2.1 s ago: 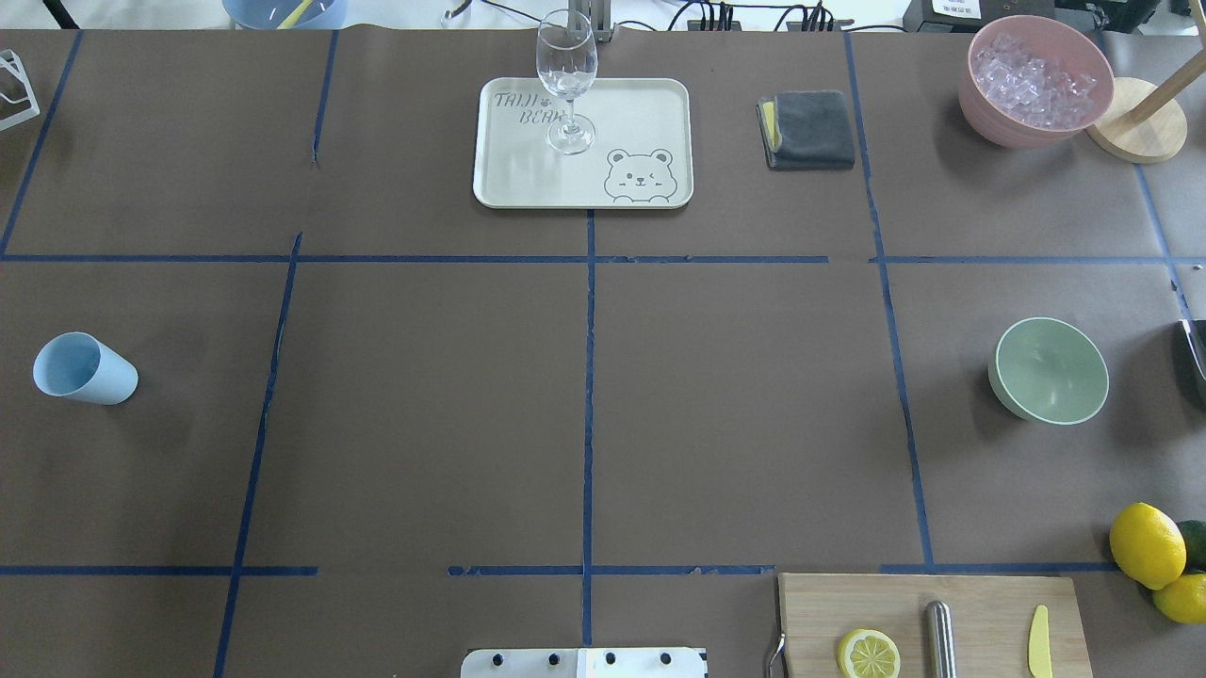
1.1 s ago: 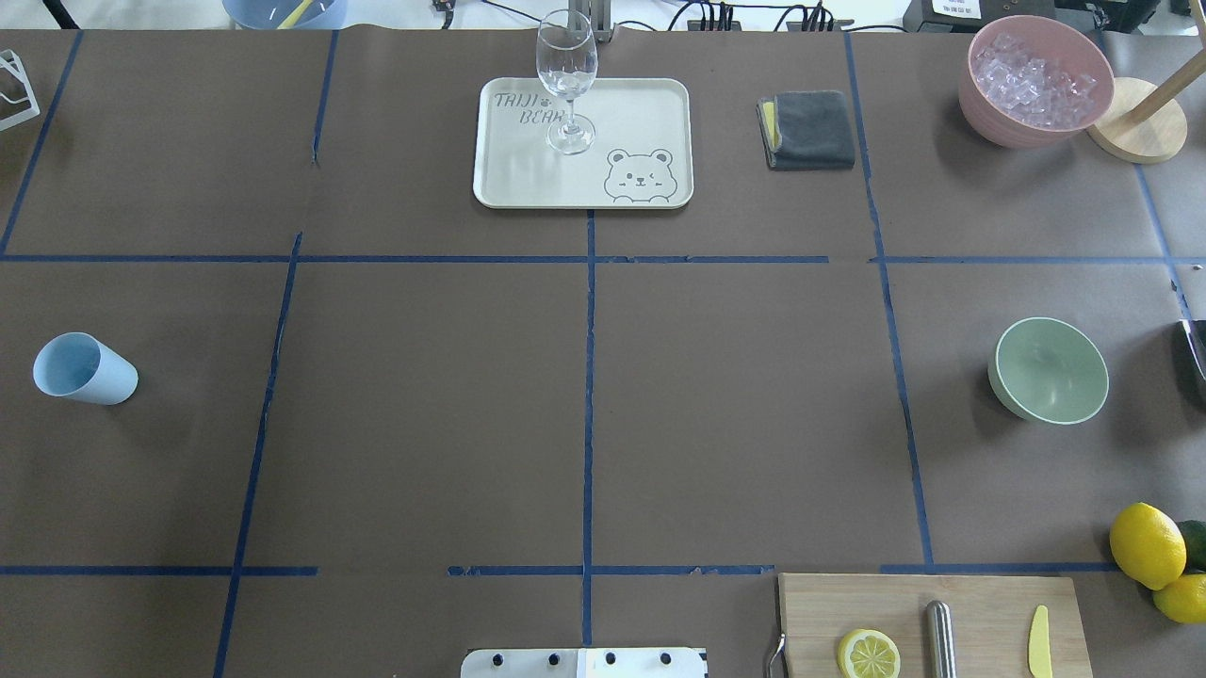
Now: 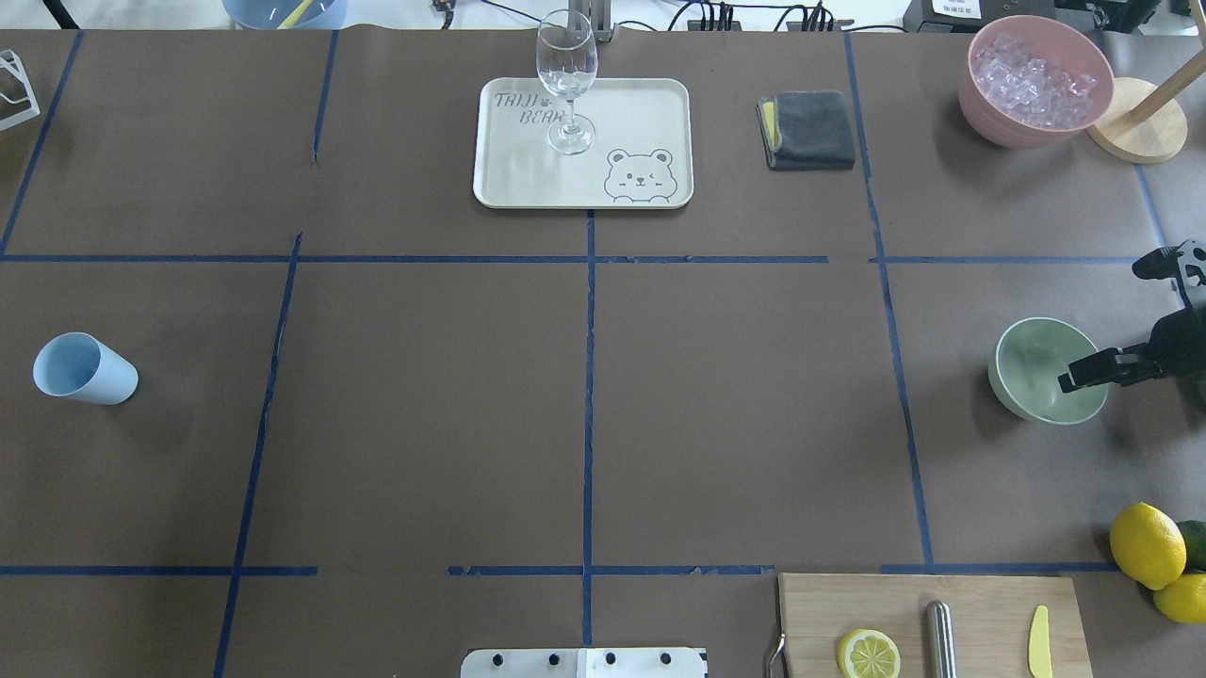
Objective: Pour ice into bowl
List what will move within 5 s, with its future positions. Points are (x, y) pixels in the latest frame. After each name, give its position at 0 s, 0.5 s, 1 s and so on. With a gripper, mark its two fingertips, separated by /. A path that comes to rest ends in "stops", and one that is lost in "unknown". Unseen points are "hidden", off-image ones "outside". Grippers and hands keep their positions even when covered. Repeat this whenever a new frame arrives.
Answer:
green bowl: (1048, 371) (949, 362) (851, 352) (743, 351) (597, 383) (485, 406) stops
robot's left gripper: outside outside outside outside outside outside outside outside outside outside/(13, 302) outside/(47, 342)
robot's right gripper: (1066, 384)/(1123, 378) (1072, 381)/(1097, 379) (1005, 354)/(1008, 354) (750, 377)/(752, 378) (558, 419)/(561, 421) (536, 428)/(539, 429) (524, 391)/(554, 406) (650, 299)/(713, 341) (778, 286)/(841, 321) (846, 286)/(908, 315) (850, 287)/(912, 316)

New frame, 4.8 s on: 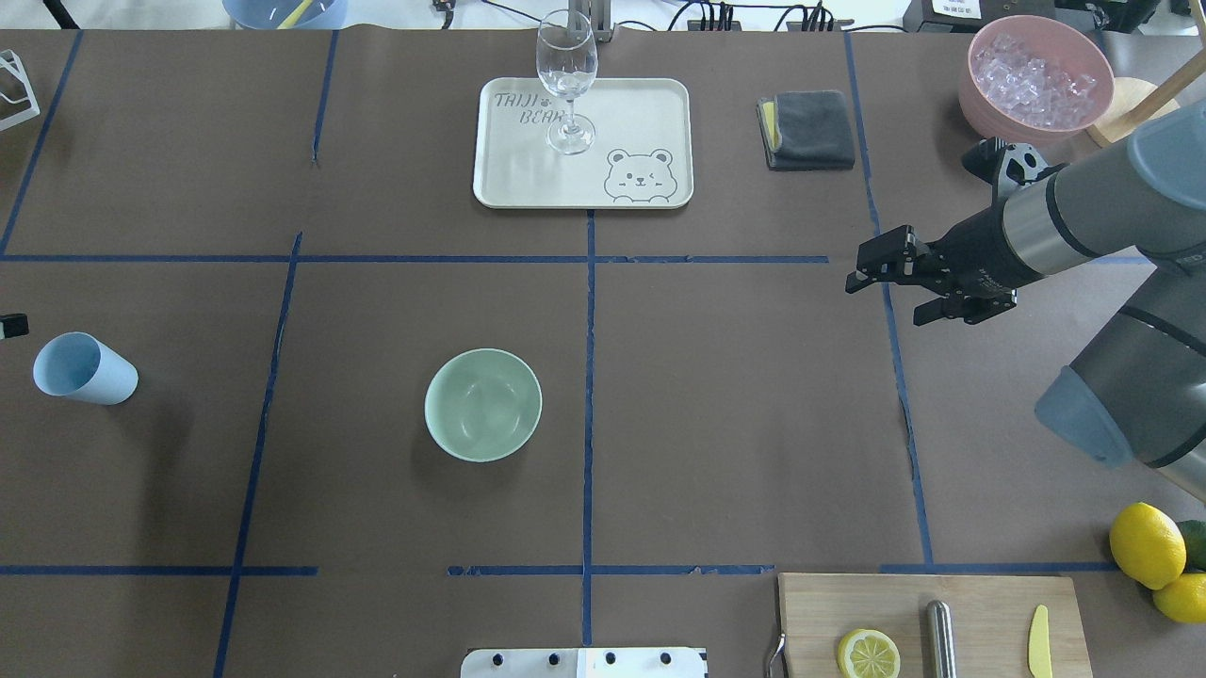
light blue cup: (85, 369) (85, 369) (85, 369) (85, 369) (85, 369) (85, 369) (83, 363) (79, 356) (87, 339) (137, 318) (246, 318)
robot's left gripper: outside/(28, 322) outside/(53, 368) outside/(70, 392) (35, 411)/(107, 413) (54, 402)/(126, 404) (45, 393)/(118, 394) (59, 371)/(132, 370) (56, 352)/(130, 350) (76, 338)/(133, 338) (113, 295)/(173, 304) (213, 271)/(274, 300)

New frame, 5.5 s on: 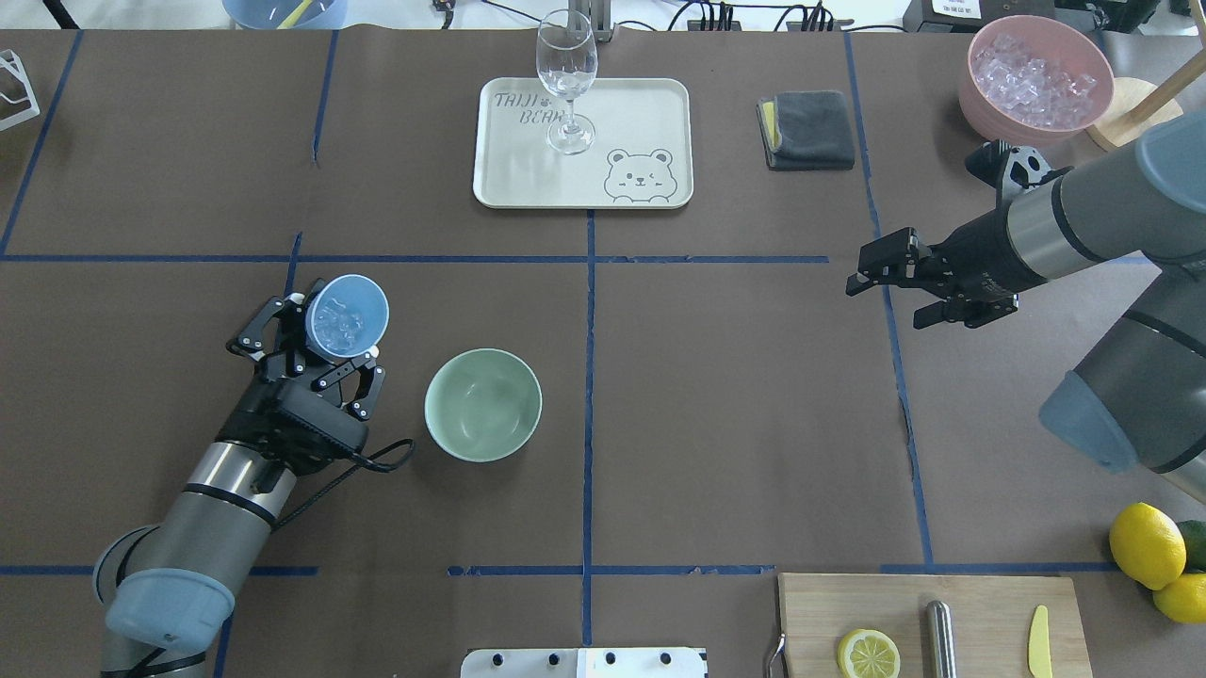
light blue cup: (345, 318) (386, 348) (402, 372) (419, 392) (422, 394) (390, 383) (328, 366) (266, 349) (163, 341) (71, 343) (53, 352)
clear ice cubes: (339, 326) hidden hidden (480, 411) (490, 415) stops
robot's left gripper: (324, 282)/(374, 318) (384, 308)/(406, 346) (403, 325)/(397, 357) (434, 354)/(415, 381) (436, 359)/(416, 385) (423, 337)/(411, 368) (373, 310)/(384, 349) (254, 329)/(302, 359) (150, 341)/(212, 343) (66, 341)/(125, 334) (43, 351)/(99, 341)

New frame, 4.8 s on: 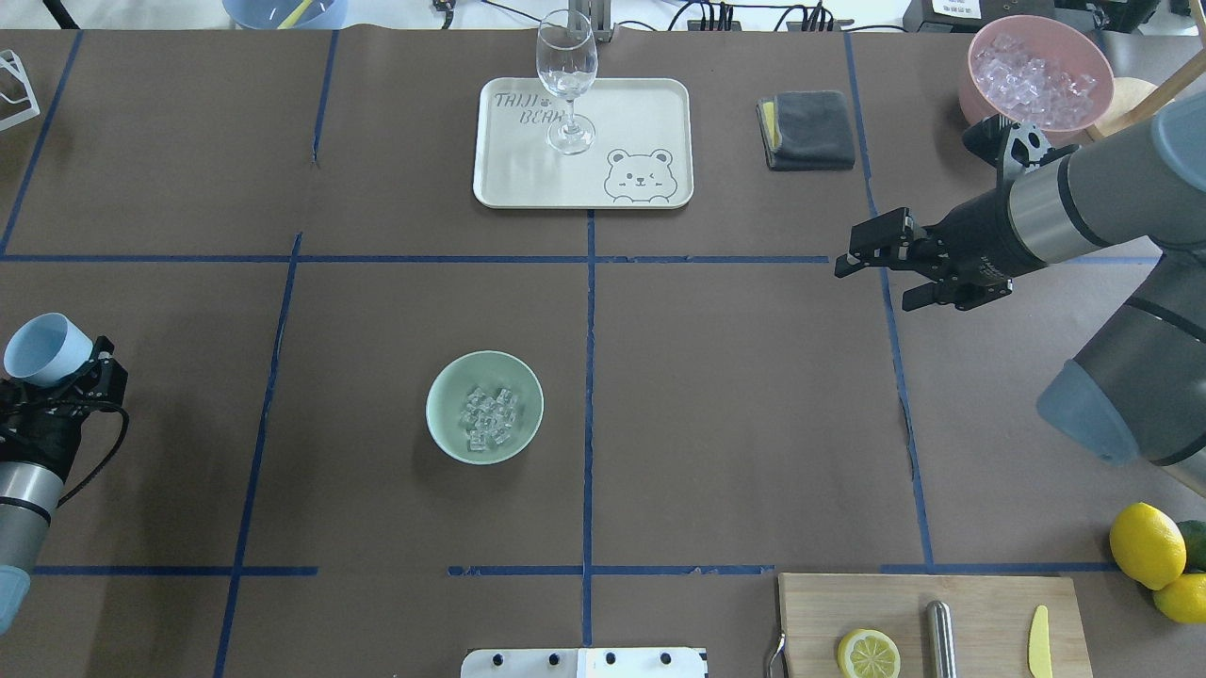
light blue cup: (53, 352) (54, 353) (61, 354) (68, 355) (77, 360) stops
robot's left gripper: (49, 350)/(106, 340) (49, 348)/(104, 338) (54, 350)/(109, 340) (61, 349)/(117, 340) (53, 354)/(131, 345) (53, 381)/(130, 375) (41, 397)/(122, 394) (4, 384)/(91, 384) outside/(70, 351) outside/(69, 317) outside/(22, 280)
robot's right gripper: (838, 271)/(900, 301) (838, 270)/(900, 301) (839, 271)/(901, 302) (837, 270)/(899, 301) (836, 270)/(898, 300) (834, 271)/(896, 302) (833, 271)/(895, 303) (833, 271)/(895, 302) (825, 272)/(887, 303) (773, 284)/(836, 314) (705, 303)/(771, 332)

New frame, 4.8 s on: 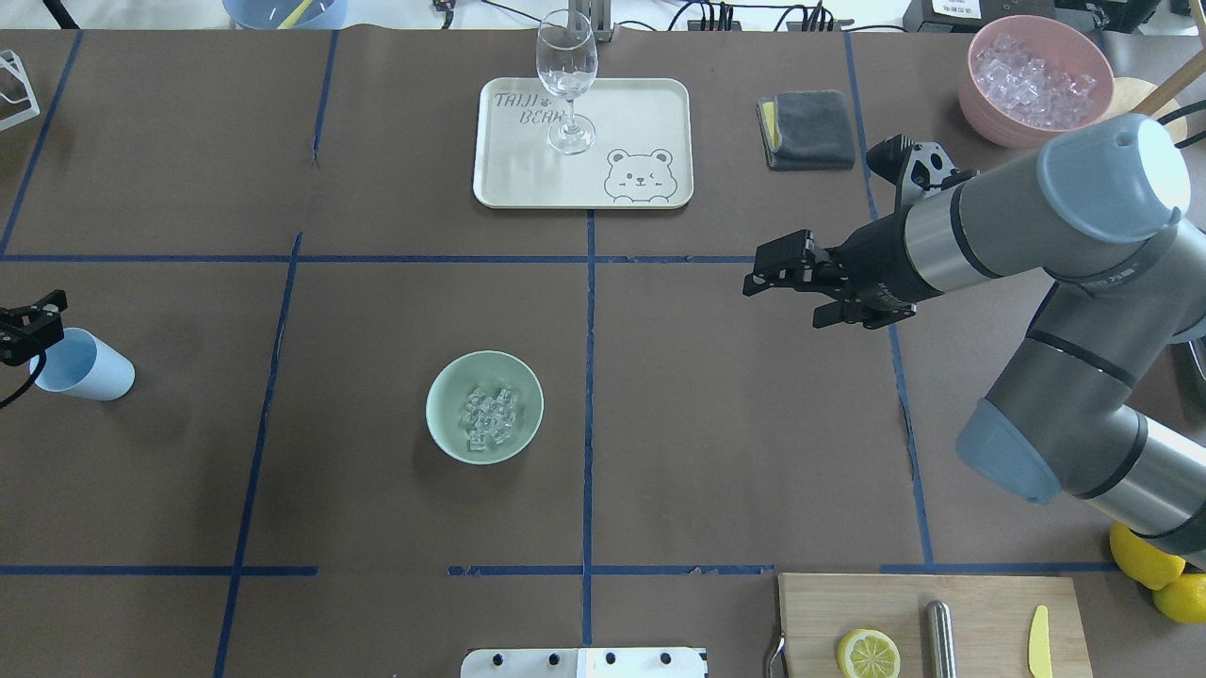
green bowl: (484, 407) (484, 407) (484, 407) (484, 407) (485, 406) (487, 400) (586, 368) (751, 358) (919, 354) (996, 361) (1011, 374)
clear ice cubes: (488, 418) (488, 418) (488, 418) (488, 418) (488, 418) (488, 414) (579, 382) (738, 371) (902, 367) (977, 374) (992, 385)
robot's left gripper: outside/(59, 296) outside outside outside outside outside outside stops
robot's right gripper: (747, 290)/(811, 319) (639, 330)/(709, 359) (522, 383)/(596, 405) (496, 404)/(567, 419) (514, 427)/(566, 436) (536, 424)/(541, 425) (641, 383)/(645, 384) (831, 368)/(835, 369) (999, 359)/(1003, 359) (1043, 364)/(1046, 365) (1052, 381)/(1056, 381)

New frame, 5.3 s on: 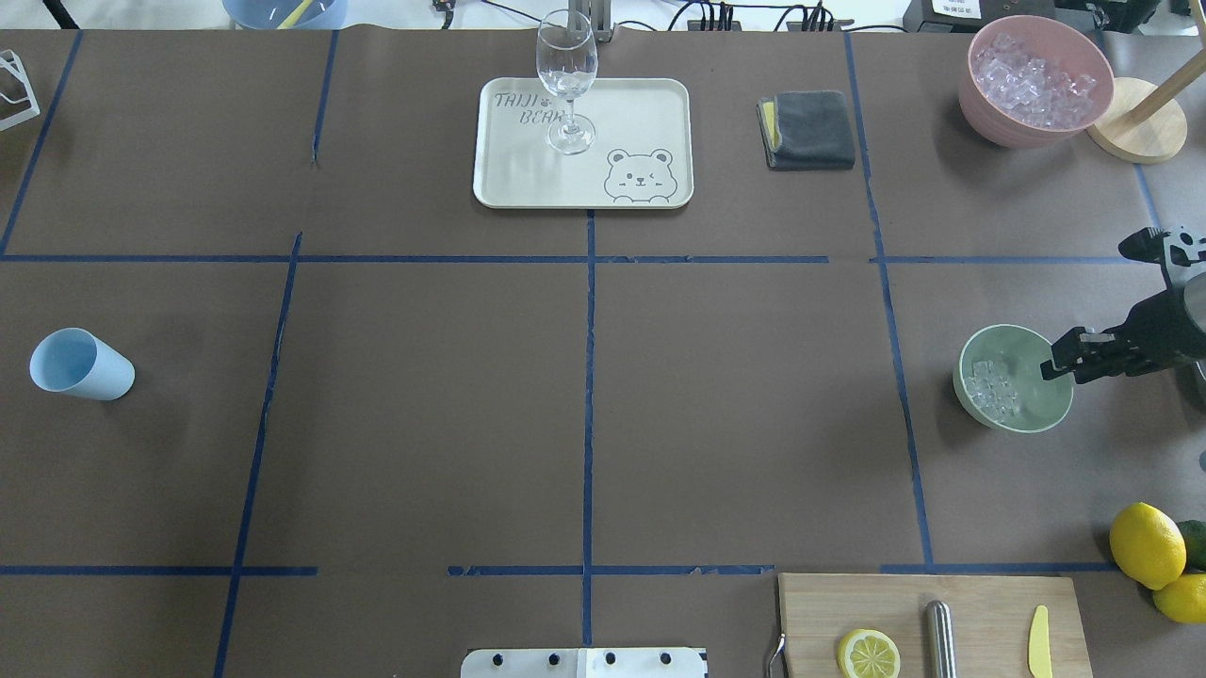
robot's right gripper: (1051, 370)/(1077, 374) (1140, 282)/(1201, 302) outside outside outside (1197, 247)/outside (1192, 264)/outside outside outside outside outside

